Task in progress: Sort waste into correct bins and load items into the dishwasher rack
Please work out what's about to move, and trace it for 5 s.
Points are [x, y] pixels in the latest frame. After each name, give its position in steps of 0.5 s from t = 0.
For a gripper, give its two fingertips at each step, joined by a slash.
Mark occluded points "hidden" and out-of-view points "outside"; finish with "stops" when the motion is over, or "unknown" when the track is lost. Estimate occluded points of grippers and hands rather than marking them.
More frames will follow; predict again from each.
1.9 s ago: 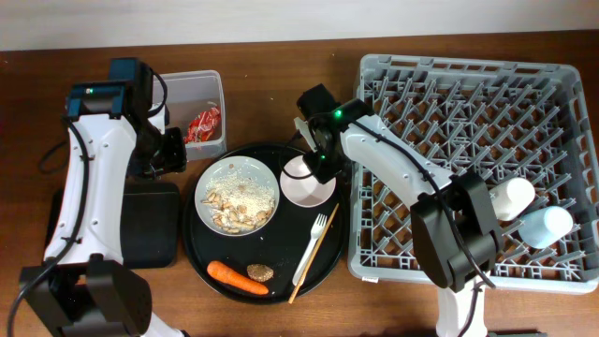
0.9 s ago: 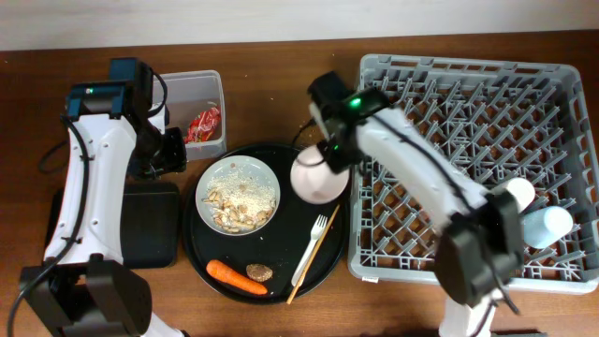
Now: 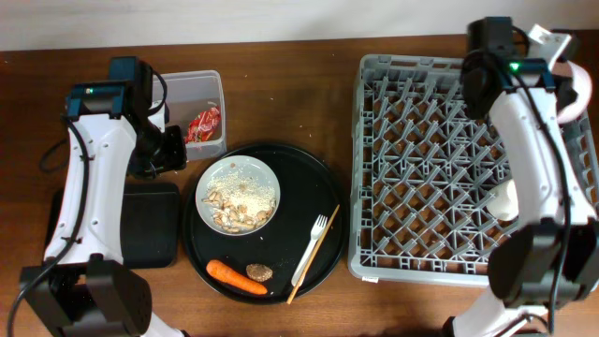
pink bowl: [567, 92] [568, 105] [564, 107] [573, 106] [556, 108] [526, 112] [508, 118] hidden hidden hidden hidden
robot's left gripper: [163, 172]/[183, 167] [163, 171]/[183, 166] [163, 171]/[183, 166] [163, 168]/[183, 163] [163, 168]/[183, 163] [163, 168]/[183, 162] [163, 166]/[183, 161] [161, 169]/[186, 163] [220, 166]/[251, 166] [264, 176]/[292, 175] [271, 178]/[297, 177]
robot's right gripper: [574, 98]/[575, 98] [564, 118]/[565, 118] [567, 114]/[567, 114] [579, 109]/[580, 109] [554, 112]/[554, 112] [518, 113]/[522, 113] [472, 124]/[504, 123] [417, 136]/[466, 141] [392, 186]/[437, 183] [398, 186]/[444, 182] [398, 187]/[444, 183]

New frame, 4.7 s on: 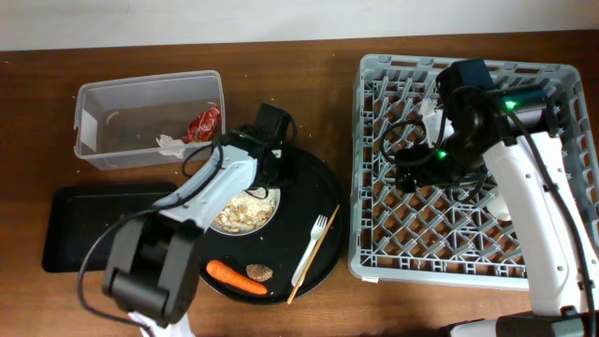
light grey plate: [238, 196] [236, 197] [235, 198] [231, 200] [218, 205] [217, 204] [216, 203] [217, 202] [217, 202] [213, 204] [201, 204]
rice and shell scraps: [240, 203] [238, 204] [237, 206] [233, 208] [221, 213] [220, 212] [219, 211] [220, 210] [220, 210] [215, 211] [204, 212]
wooden chopstick: [313, 254] [312, 255] [312, 256] [308, 259] [290, 269] [290, 266] stops
white plastic fork: [310, 250] [309, 251] [308, 252] [304, 255] [286, 264] [286, 262] stops
round black tray: [265, 223] [264, 224] [263, 225] [259, 228] [246, 235] [245, 234] stops
orange carrot: [237, 278] [236, 279] [235, 281] [231, 283] [211, 291] [211, 289] [212, 287] stops
brown walnut-like lump: [259, 272] [259, 274] [258, 275] [253, 278] [234, 285] [234, 283] stops
black rectangular bin: [111, 227] [111, 227] [111, 227] [107, 228] [93, 229] stops
robot's left gripper: [268, 179]/[294, 177] [272, 179]/[294, 177] [272, 188]/[281, 187] [272, 194]/[276, 194] [258, 204]/[259, 204] [246, 206]/[258, 206] [249, 202]/[259, 202] [254, 189]/[264, 189] [255, 193]/[264, 193] [255, 199]/[255, 199] [244, 203]/[244, 203]

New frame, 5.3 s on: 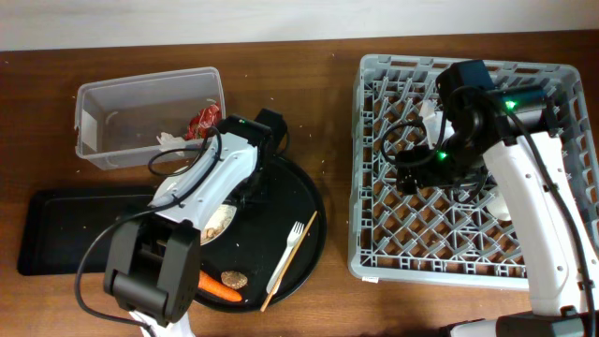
light grey plate: [194, 203] [167, 205] [133, 208] [124, 205] [121, 200] [118, 197] [111, 192] [106, 191] [137, 191] [207, 187] [240, 194]
rice and shell scraps: [197, 212] [170, 213] [135, 217] [124, 220] [122, 224] stops
robot's left gripper: [237, 204]/[237, 204] [212, 194]/[212, 194] [175, 188]/[175, 188] [158, 183]/[158, 183] [147, 179]/[147, 179] [122, 174]/[122, 174] [102, 170]/[102, 170] [101, 172]/[101, 172] [117, 173]/[117, 173] [237, 185]/[237, 185] [273, 202]/[273, 202]

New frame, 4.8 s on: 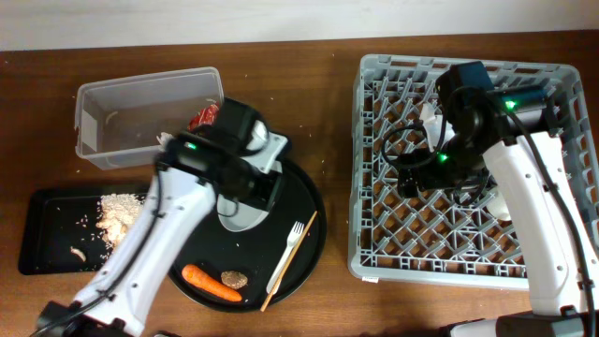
light grey plate: [249, 190] [236, 200] [236, 207] [235, 208] [235, 208] [235, 208] [235, 208] [233, 208] [236, 220] [364, 138] hidden
robot's left gripper: [278, 196]/[278, 196] [270, 207]/[270, 207] [266, 214]/[276, 216] [154, 213]/[191, 204] [116, 233]/[159, 212] stops
robot's right gripper: [400, 192]/[446, 188] [400, 192]/[446, 188] [400, 193]/[447, 188] [385, 189]/[433, 183] [298, 200]/[339, 179] [275, 205]/[311, 193] [257, 209]/[282, 200] [267, 209]/[277, 205] [277, 207]/[277, 207] [395, 113]/[396, 113] [529, 93]/[530, 93]

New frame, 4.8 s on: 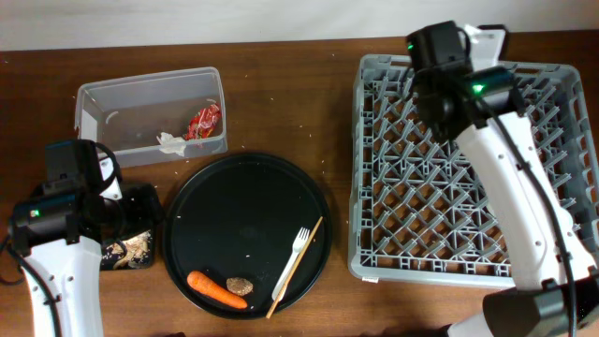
light grey plate: hidden [471, 114] [457, 116] [457, 118] [455, 119] [445, 118] [432, 117] stops
robot's left gripper: [116, 232]/[159, 211] [116, 231]/[159, 210] [116, 231]/[159, 210] [115, 231]/[159, 210] [115, 231]/[159, 210] [115, 231]/[159, 210] [118, 228]/[161, 207] [157, 218]/[202, 208] [137, 225]/[184, 208] stops
robot's right gripper: [496, 91]/[497, 91] [513, 102]/[513, 102] [466, 106]/[468, 106] [419, 118]/[439, 115] [534, 126]/[538, 128] [451, 124]/[455, 124] [459, 134]/[468, 136] [429, 165]/[450, 166] [319, 220]/[351, 214] [289, 269]/[312, 267] [283, 282]/[302, 281]

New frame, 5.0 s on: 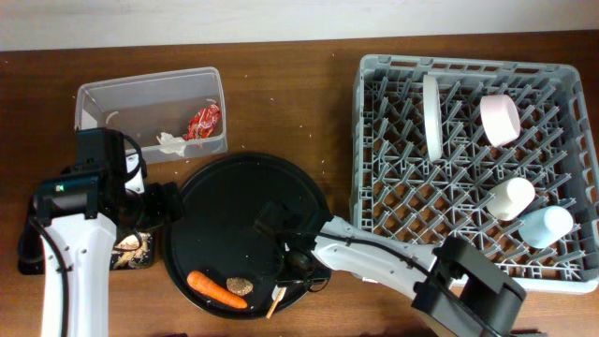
wooden chopstick: [295, 267] [292, 267] [302, 253] [348, 210] [377, 185] [378, 186] [377, 189] stops
white plastic fork: [291, 264] [287, 263] [279, 262] [276, 262] [276, 262] [276, 262] [276, 262] [276, 262] [278, 262] [288, 258] [342, 207]
robot's right gripper: [283, 282]/[302, 281] [282, 282]/[290, 282] [288, 278]/[288, 278] [347, 207]/[348, 207] [375, 210]/[376, 210] [364, 199]/[383, 200] [283, 228]/[304, 224] [264, 261]/[285, 256] [271, 259]/[284, 256] [281, 256]/[284, 256] [332, 196]/[335, 196]

